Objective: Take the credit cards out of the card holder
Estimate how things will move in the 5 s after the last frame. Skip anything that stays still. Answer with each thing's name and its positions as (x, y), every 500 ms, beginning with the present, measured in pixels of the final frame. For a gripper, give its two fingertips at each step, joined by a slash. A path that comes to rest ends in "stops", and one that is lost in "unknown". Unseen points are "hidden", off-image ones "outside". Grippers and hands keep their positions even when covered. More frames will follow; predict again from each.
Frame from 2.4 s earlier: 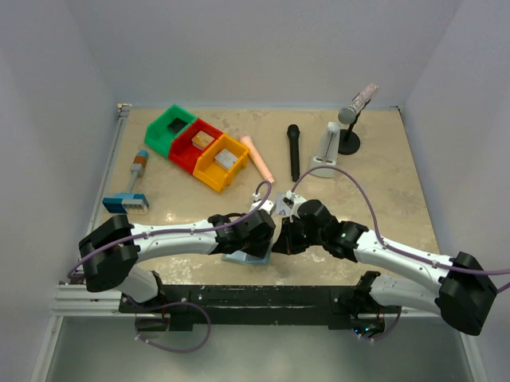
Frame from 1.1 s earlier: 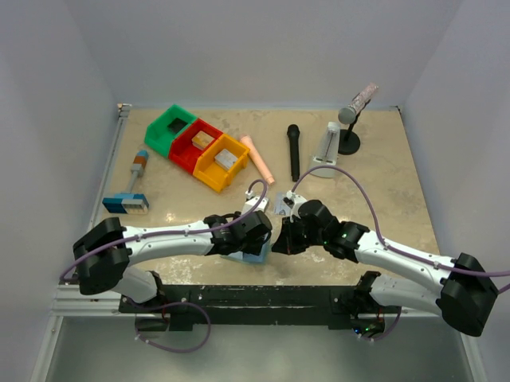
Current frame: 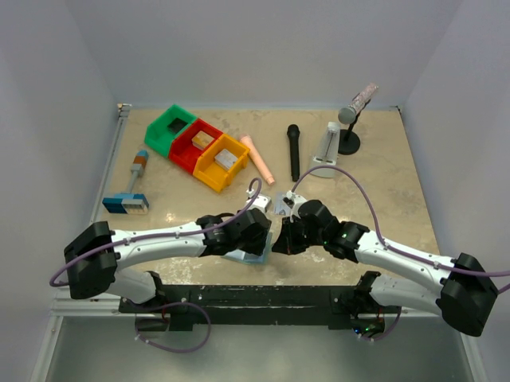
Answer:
robot's left gripper: (251, 239)/(264, 245) (246, 243)/(260, 249) (248, 249)/(261, 255) (250, 249)/(264, 256) (252, 248)/(265, 255) (251, 249)/(264, 256) (246, 246)/(260, 253) (239, 240)/(253, 246) (230, 234)/(244, 239) (227, 233)/(241, 237) (245, 238)/(250, 239)
robot's right gripper: (274, 249)/(274, 249) (274, 249)/(274, 249) (274, 249)/(274, 249) (274, 249)/(274, 249) (274, 249)/(274, 249) (274, 249)/(274, 249) (274, 249)/(274, 249) (274, 249)/(274, 249) (277, 250)/(277, 249) (286, 249)/(297, 247) (260, 246)/(265, 246)

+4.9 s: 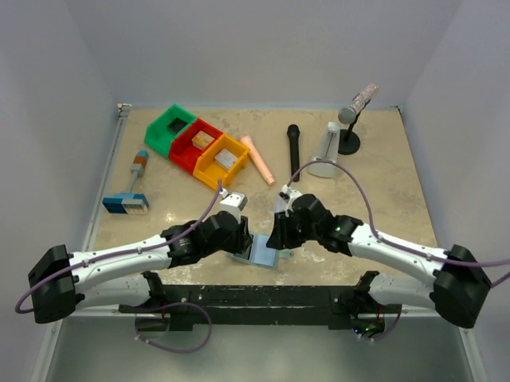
robot's left gripper: (243, 237)/(251, 240) (242, 246)/(244, 246) (238, 248)/(239, 248) (236, 248)/(238, 248) (233, 249)/(236, 249) (232, 249)/(235, 249) (230, 249)/(234, 249) (228, 247)/(230, 247) stops
robot's right gripper: (267, 245)/(274, 243) (249, 246)/(254, 246) (247, 246)/(254, 246) (246, 245)/(253, 246) (245, 245)/(251, 245) (244, 244)/(250, 246) (242, 243)/(247, 245) (241, 244)/(247, 245) (240, 245)/(245, 246) (242, 247)/(244, 248) (245, 251)/(247, 251)

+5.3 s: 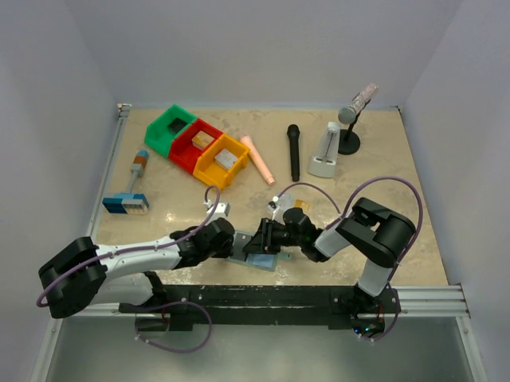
black credit card: (241, 247) (241, 247) (239, 247) (238, 246) (241, 246) (243, 247) (244, 243) (247, 243) (249, 244) stops
robot's right gripper: (243, 250)/(247, 251) (241, 247)/(245, 249) (240, 246)/(244, 247) (238, 245)/(242, 246) (238, 246)/(242, 247) (244, 250)/(247, 251) (243, 246)/(247, 248) (246, 246)/(249, 248) (249, 246)/(252, 247) (253, 246)/(255, 247) (255, 245)/(256, 246)

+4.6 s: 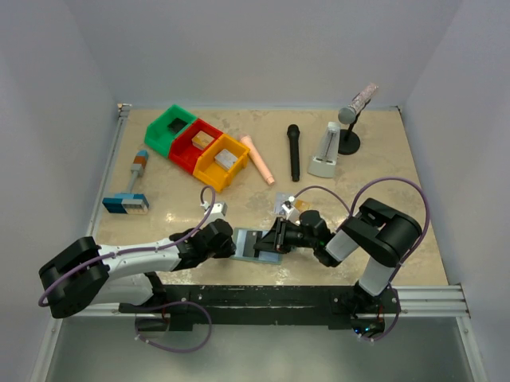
black credit card: (253, 244) (253, 244) (261, 237) (271, 230) (302, 226) (320, 224) (322, 221) (321, 223) (320, 221) hidden hidden
robot's left gripper: (234, 247)/(234, 247) (234, 247)/(234, 247) (234, 247)/(234, 247) (233, 247)/(233, 247) (223, 249)/(236, 248) (223, 247)/(238, 248) (223, 247)/(238, 247) (222, 248)/(238, 248) (221, 249)/(237, 249) (221, 248)/(237, 249) (215, 245)/(232, 245)
robot's right gripper: (254, 246)/(255, 247) (255, 245)/(256, 246) (257, 246)/(257, 246) (269, 242)/(269, 242) (310, 224)/(310, 224) (325, 230)/(325, 230) (324, 222)/(324, 222) (323, 223)/(327, 225) (323, 220)/(329, 223) (323, 216)/(331, 219) (303, 234)/(312, 231)

